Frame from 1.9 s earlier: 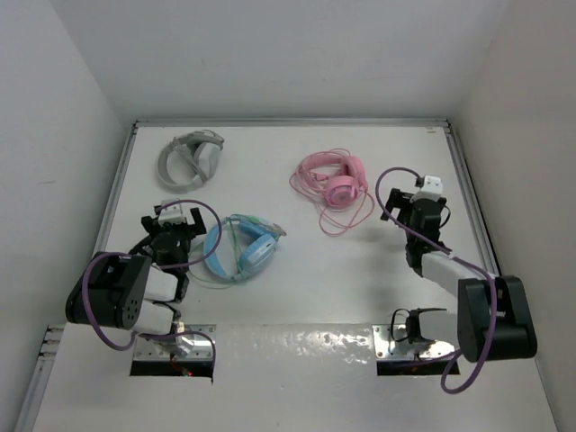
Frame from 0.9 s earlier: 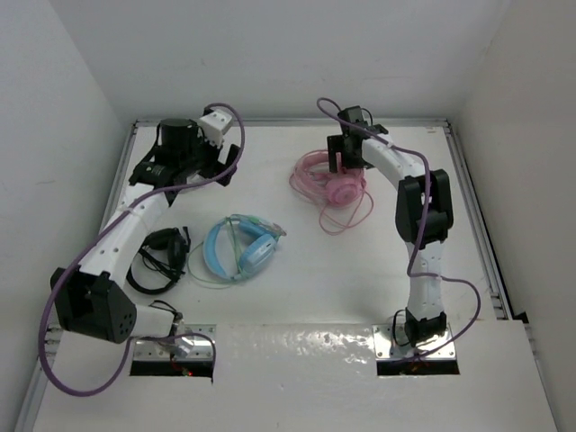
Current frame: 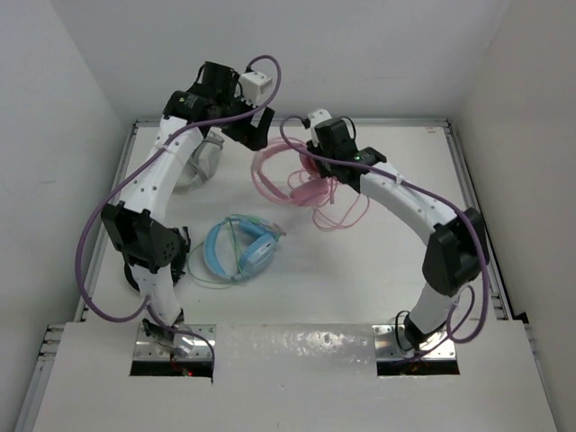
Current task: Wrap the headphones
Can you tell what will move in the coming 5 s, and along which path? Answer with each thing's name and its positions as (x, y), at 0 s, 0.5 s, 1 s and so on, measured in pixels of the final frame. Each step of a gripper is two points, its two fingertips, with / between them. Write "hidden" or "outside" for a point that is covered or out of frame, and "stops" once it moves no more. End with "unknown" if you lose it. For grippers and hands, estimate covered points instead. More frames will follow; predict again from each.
pink headphones with cable: (292, 174) (290, 172) (280, 159) (272, 111) (264, 74) (261, 66) (257, 60) (266, 112) (280, 160) (294, 180) (303, 189)
robot's left gripper: (243, 131)/(266, 145) (258, 159)/(259, 159) (236, 148)/(237, 148) (217, 70)/(219, 70) (215, 64)/(217, 64) (206, 47)/(208, 47) (204, 58)/(205, 57) (227, 98)/(228, 98) (258, 127)/(259, 128) (280, 140)/(281, 141) (285, 151)/(285, 152)
robot's right gripper: (325, 164)/(331, 161) (325, 162)/(332, 159) (343, 108)/(375, 93) (325, 188)/(343, 166) (305, 171)/(322, 150) (280, 182)/(297, 167) (296, 184)/(296, 184) (272, 185)/(272, 185) (358, 85)/(358, 85) (383, 80)/(383, 80) (378, 55)/(378, 55)

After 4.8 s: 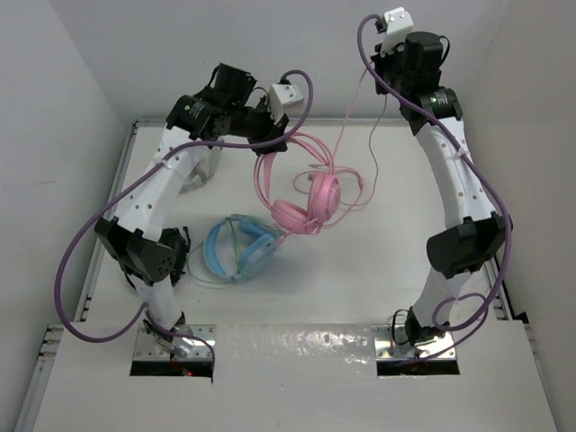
pink headphones with cable: (301, 188) (307, 191) (313, 194) (316, 168) (311, 118) (302, 73) (292, 48) (286, 43) (286, 44) (271, 40) (250, 35)
robot's left gripper: (288, 148)/(288, 149) (291, 155)/(291, 156) (289, 160)/(290, 161) (309, 142)/(310, 143) (276, 105)/(277, 106) (253, 49)/(254, 49) (238, 35)/(240, 35) (236, 37)/(237, 36) (239, 40)/(240, 40) (238, 38)/(239, 38) (203, 43)/(204, 42)
robot's right gripper: (377, 69)/(377, 69) (373, 46)/(373, 46) (356, 39)/(356, 39) (356, 87)/(356, 87) (341, 119)/(341, 119) (292, 129)/(307, 128) (289, 137)/(306, 134) (295, 163)/(312, 156) (299, 165)/(315, 150) (270, 149)/(276, 145) (253, 183)/(253, 183)

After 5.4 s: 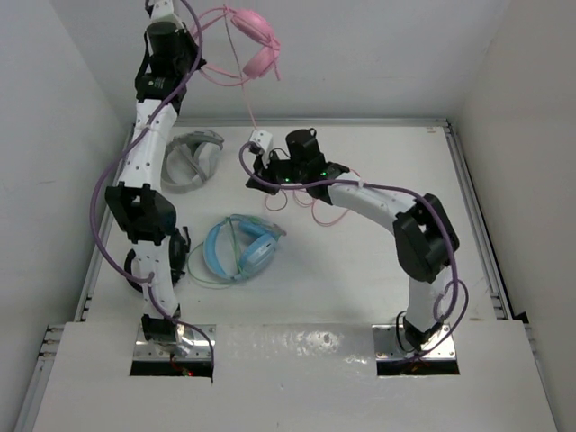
pink headphones with cable: (244, 44) (268, 102) (284, 118) (304, 137) (306, 148) (311, 107) (285, 64) (249, 44) (238, 80) (275, 141) (302, 147)
robot's left gripper: (197, 49)/(198, 49) (226, 86)/(227, 86) (240, 94)/(241, 94) (274, 109)/(275, 110) (286, 120)/(287, 120) (283, 74)/(284, 74) (256, 49)/(257, 49) (197, 40)/(198, 39) (197, 67)/(199, 67) (247, 111)/(248, 112) (279, 115)/(280, 116)
robot's right gripper: (246, 186)/(246, 186) (273, 164)/(273, 164) (336, 122)/(336, 122) (345, 99)/(345, 99) (319, 135)/(336, 129) (300, 138)/(314, 135) (297, 162)/(299, 162) (263, 199)/(263, 199) (262, 195)/(262, 195) (337, 108)/(337, 108) (367, 94)/(367, 94)

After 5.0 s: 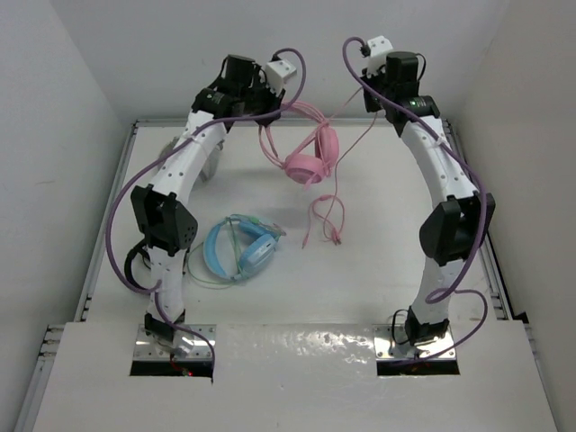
pink headphones with cable: (302, 147) (309, 120) (303, 82) (282, 53) (264, 52) (271, 82) (290, 125) (299, 124) (307, 123) (309, 103) (304, 84)
robot's left gripper: (279, 115)/(280, 116) (290, 86)/(291, 86) (268, 50)/(269, 50) (247, 31)/(248, 31) (213, 39)/(215, 39) (233, 74)/(235, 74) (261, 97)/(263, 98) (273, 83)/(274, 84) (291, 83)/(292, 84) (295, 55)/(296, 56) (276, 40)/(278, 41)
robot's right gripper: (367, 94)/(367, 94) (318, 134)/(326, 132) (287, 147)/(301, 145) (290, 175)/(296, 174) (276, 213)/(276, 213) (260, 200)/(260, 200) (338, 112)/(338, 112) (373, 97)/(373, 97) (356, 101)/(356, 101) (315, 166)/(322, 165) (312, 184)/(326, 180)

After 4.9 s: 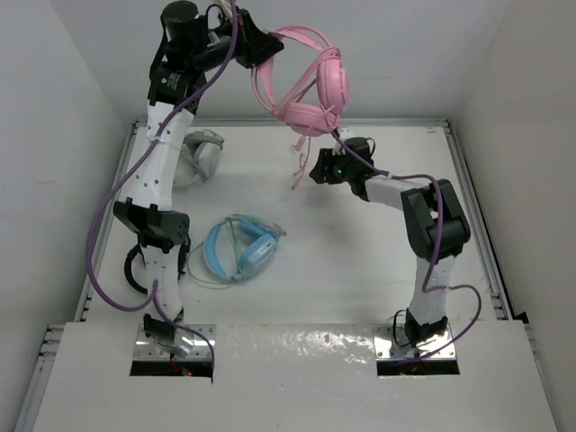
pink headphones with cable: (305, 85) (300, 81) (296, 75) (292, 70) (292, 68) (287, 59) (268, 40) (266, 47) (277, 42) (280, 43) (282, 53)
robot's left gripper: (281, 42)/(282, 42) (273, 40)/(274, 40) (269, 38)/(271, 39) (261, 30)/(263, 30) (259, 30)/(261, 30) (259, 27)/(260, 27) (220, 29)/(222, 28) (220, 32)/(222, 31) (238, 19)/(240, 18) (241, 17)/(242, 16) (242, 30)/(243, 29)
robot's right gripper: (311, 174)/(322, 173) (308, 167)/(324, 159) (302, 150)/(317, 142) (314, 161)/(330, 153) (311, 136)/(315, 136) (305, 133)/(305, 133) (251, 199)/(251, 199) (281, 157)/(302, 147) (270, 112)/(291, 103) (285, 121)/(290, 120) (254, 152)/(254, 152)

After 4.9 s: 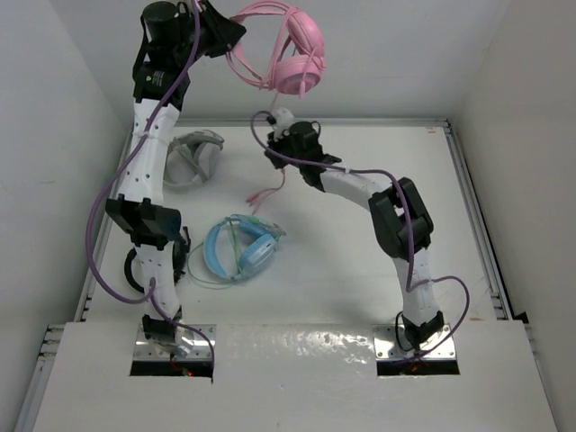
pink headphones with cable: (283, 50) (279, 67) (277, 102) (288, 128) (305, 137) (305, 145) (303, 144) (304, 134) (300, 124) (300, 127) (301, 131)
robot's left gripper: (241, 28)/(243, 27) (242, 54)/(244, 54) (238, 73)/(240, 73) (266, 98)/(267, 100) (282, 103)/(283, 104) (286, 109)/(288, 110) (289, 107)/(290, 107) (283, 99)/(285, 99) (274, 95)/(275, 95) (276, 96)/(277, 96) (279, 98)/(281, 99)
robot's right gripper: (265, 152)/(265, 152) (251, 164)/(251, 164) (285, 181)/(285, 181) (326, 155)/(326, 155) (353, 122)/(354, 121) (336, 119)/(338, 117) (343, 143)/(360, 134) (353, 170)/(378, 164) (332, 102)/(365, 96) (311, 130)/(341, 121) (322, 135)/(329, 133)

